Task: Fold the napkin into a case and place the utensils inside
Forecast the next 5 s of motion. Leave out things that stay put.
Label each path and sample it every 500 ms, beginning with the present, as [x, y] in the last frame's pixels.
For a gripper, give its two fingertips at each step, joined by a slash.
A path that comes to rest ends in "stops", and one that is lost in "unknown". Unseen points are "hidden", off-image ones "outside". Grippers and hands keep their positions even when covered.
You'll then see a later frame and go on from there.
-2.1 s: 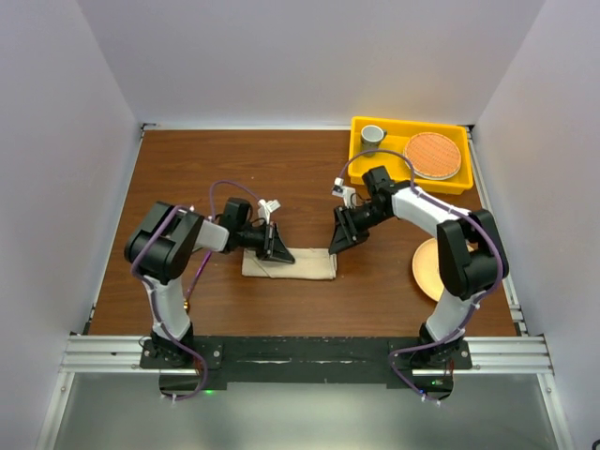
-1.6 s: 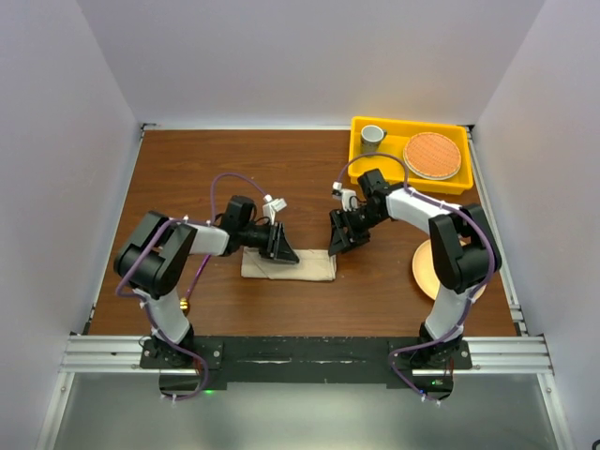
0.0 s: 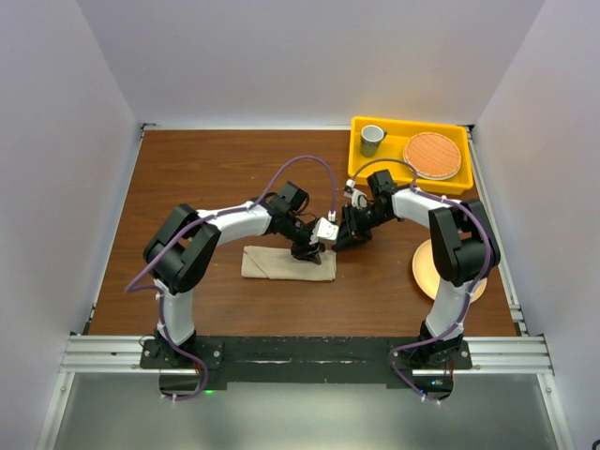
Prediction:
robot's left gripper: [324, 252]/[321, 263] [324, 261]/[324, 261] [320, 265]/[320, 265] [312, 269]/[312, 269] stops
robot's right gripper: [332, 248]/[335, 249] [330, 257]/[332, 257] [331, 256]/[333, 257] [330, 257]/[332, 257] [327, 257]/[330, 256] [321, 248]/[324, 247] [321, 252]/[324, 249] [314, 256]/[317, 252] [314, 264]/[318, 259] [317, 261]/[321, 255] [318, 254]/[318, 254]

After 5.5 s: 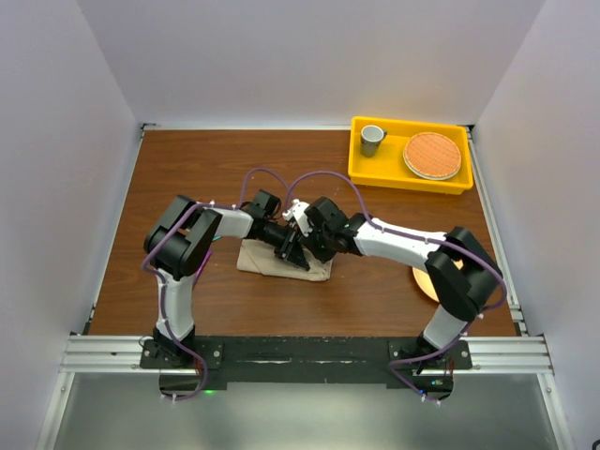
robot's left gripper: [308, 268]/[309, 268] [308, 268]/[309, 268] [308, 268]/[309, 268] [311, 257]/[312, 257] [311, 256]/[311, 256] [314, 253]/[314, 253] [308, 249]/[312, 249] [295, 245]/[301, 246] [298, 246]/[299, 246] [291, 246]/[292, 246] [305, 259]/[305, 259]

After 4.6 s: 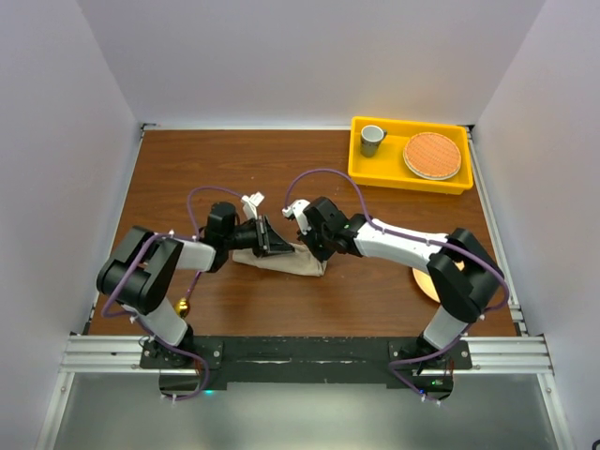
robot's left gripper: [294, 249]/[294, 249] [307, 259]/[307, 258] [315, 256]/[315, 256] [314, 251]/[315, 250] [305, 250]/[306, 250] [310, 253]/[310, 253] [304, 251]/[307, 249] [278, 238]/[280, 236] [274, 247]/[278, 243] [271, 225]/[276, 224] [269, 218]/[271, 228]
robot's right gripper: [314, 253]/[314, 253] [313, 253]/[313, 253] [313, 253]/[313, 253] [318, 252]/[318, 252] [317, 253]/[317, 253] [315, 256]/[315, 256] [317, 255]/[317, 255] [317, 255]/[318, 254] [313, 261]/[318, 250] [314, 242]/[319, 237] [319, 263]/[323, 261]

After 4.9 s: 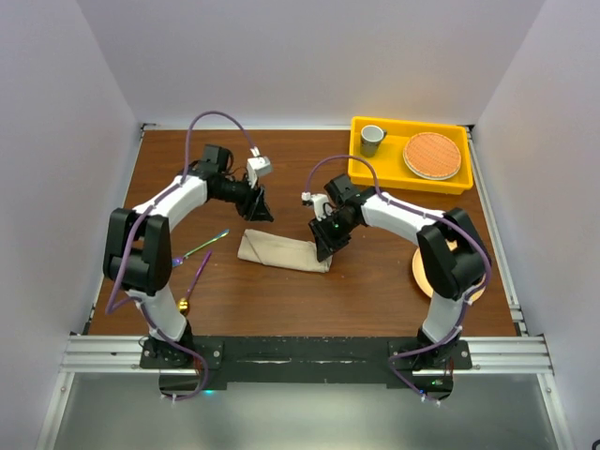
beige folded napkin: [285, 251] [285, 251] [286, 251] [288, 247] [294, 233] [295, 227] [297, 231] [297, 228] [296, 218] [294, 236] [292, 250]
robot's left gripper: [270, 211]/[274, 219] [285, 233]/[282, 246] [294, 237]/[291, 248] [293, 240]/[293, 240] [297, 223]/[297, 223] [298, 221]/[298, 221] [301, 223]/[300, 223] [297, 214]/[296, 226] [232, 182]/[246, 202] [221, 206]/[238, 215] [264, 225]/[265, 225]
robot's right gripper: [319, 260]/[323, 257] [319, 259]/[325, 256] [320, 238]/[333, 232] [329, 233]/[343, 228] [321, 222]/[336, 211] [310, 232]/[318, 217] [305, 231]/[308, 225] [306, 226]/[306, 225] [306, 211]/[306, 210] [304, 260]/[303, 248] [300, 234]/[306, 212]

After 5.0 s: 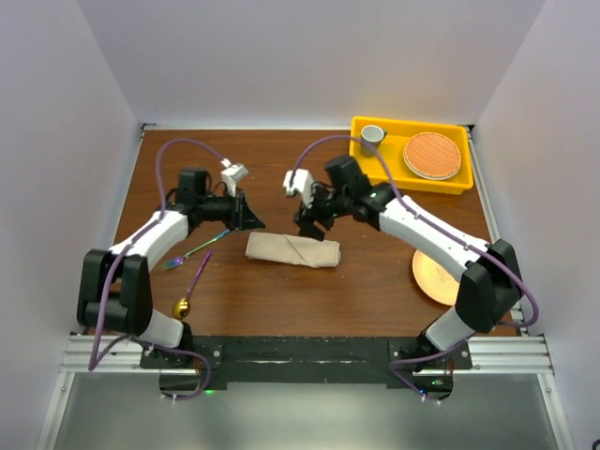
iridescent fork: [196, 250] [196, 250] [196, 250] [196, 250] [196, 250] [196, 250] [196, 250] [196, 250] [196, 250] [196, 250] [193, 238]
robot's left gripper: [264, 225]/[265, 225] [273, 258]/[273, 258] [272, 258]/[272, 258] [253, 226]/[256, 228] [246, 233]/[250, 236] [269, 225]/[272, 228] [198, 200]/[214, 212] [177, 266]/[187, 279] [169, 254]/[181, 265] [175, 241]/[184, 253] [190, 244]/[190, 244]
robot's right gripper: [300, 234]/[306, 212] [322, 269]/[327, 266] [320, 271]/[325, 269] [318, 237]/[332, 226] [315, 254]/[328, 240] [299, 290]/[310, 274] [314, 268]/[326, 244] [297, 226]/[311, 198] [295, 231]/[308, 204] [293, 230]/[307, 205] [297, 218]/[312, 195]

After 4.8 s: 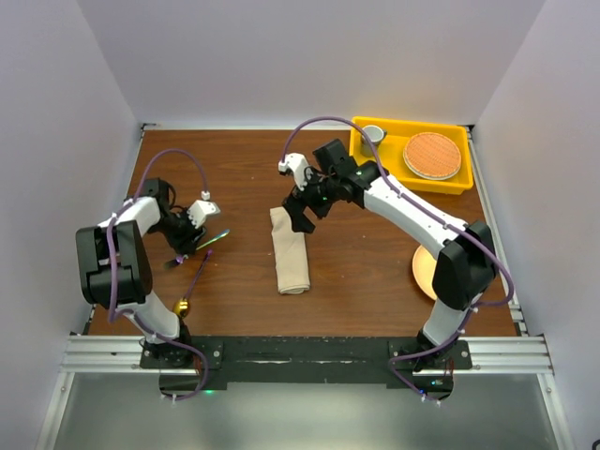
iridescent fork: [196, 250] [189, 222] [216, 210] [246, 205] [272, 201] [274, 195] [276, 188] [274, 181] [276, 180] [278, 181] [281, 182]
robot's left gripper: [189, 243]/[195, 253] [188, 222]/[188, 222] [221, 189]/[221, 189] [245, 201]/[245, 201] [269, 198]/[269, 198] [274, 204]/[274, 204] [254, 137]/[249, 169] [243, 167]/[253, 171] [264, 159]/[266, 159] [268, 162]/[269, 161] [274, 165]/[274, 165]
robot's right gripper: [294, 228]/[308, 204] [296, 210]/[313, 190] [301, 205]/[318, 190] [321, 214]/[336, 208] [292, 212]/[302, 212] [278, 218]/[280, 218] [278, 205]/[278, 205] [276, 192]/[276, 192] [274, 194]/[274, 194] [275, 192]/[275, 192] [278, 198]/[278, 198]

